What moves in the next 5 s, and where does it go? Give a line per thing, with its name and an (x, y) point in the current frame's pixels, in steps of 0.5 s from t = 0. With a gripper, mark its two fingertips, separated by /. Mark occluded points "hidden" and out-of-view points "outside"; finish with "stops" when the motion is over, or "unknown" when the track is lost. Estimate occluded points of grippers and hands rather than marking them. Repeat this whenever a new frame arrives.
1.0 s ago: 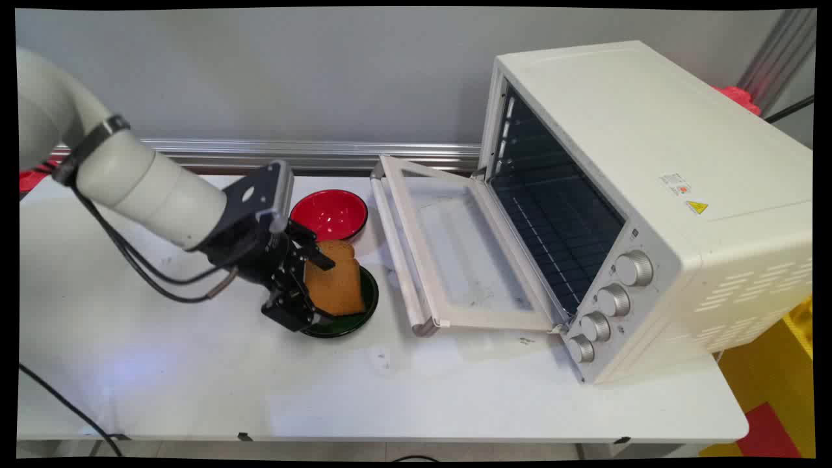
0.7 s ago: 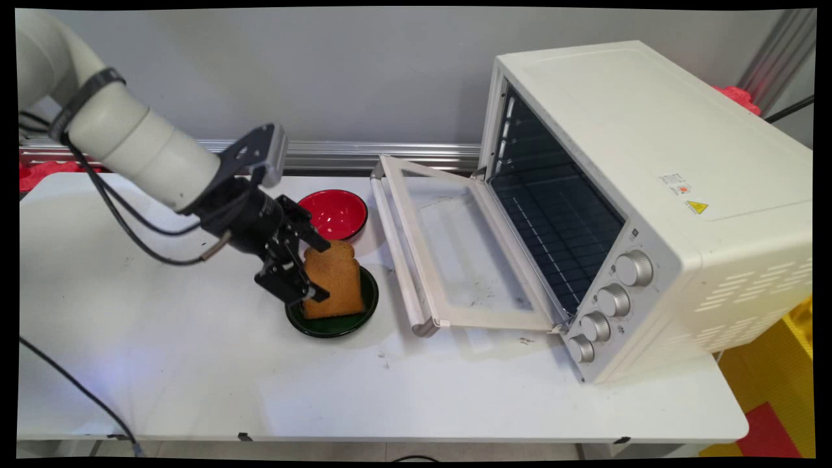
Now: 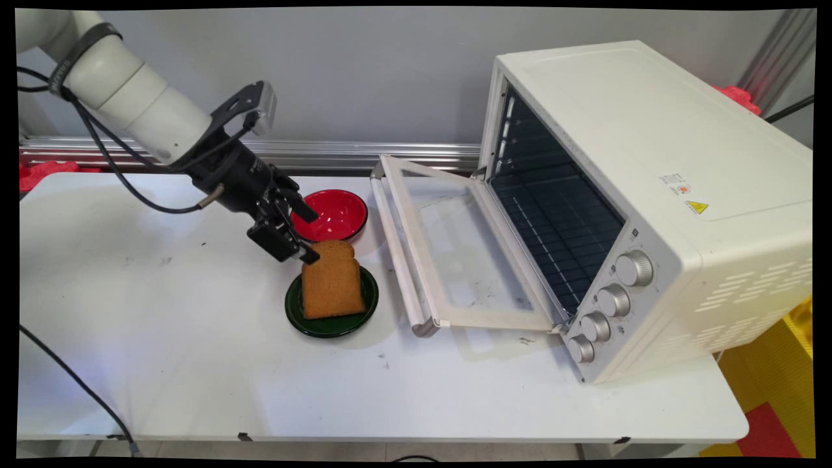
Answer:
black robot gripper: (316, 259)/(316, 217) (304, 249)/(305, 211) (295, 243)/(298, 207) (302, 236)/(304, 207) (313, 228)/(313, 210) (323, 221)/(324, 215) (344, 232)/(345, 227) (366, 246)/(367, 241) (383, 253)/(384, 247) (393, 249)/(395, 244) (406, 232)/(408, 227)

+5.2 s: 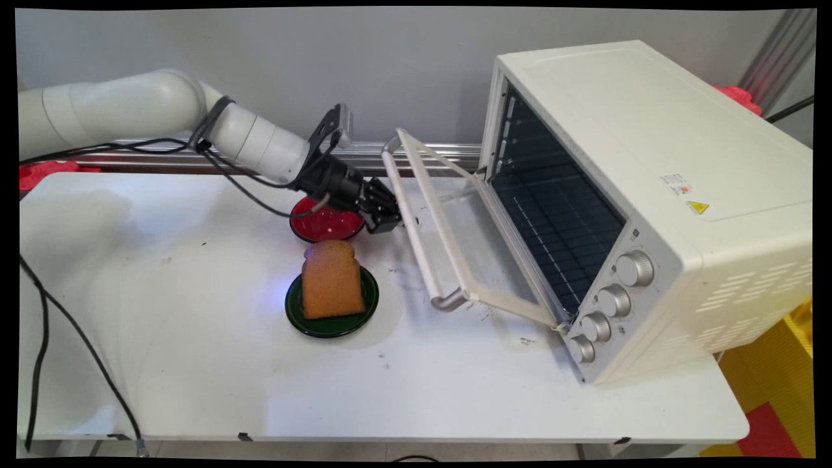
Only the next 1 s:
white oven door with glass window: (471, 230) (497, 212) (538, 198)
black robot gripper: (412, 224)/(413, 218) (441, 197)/(442, 191) (468, 170)/(469, 165)

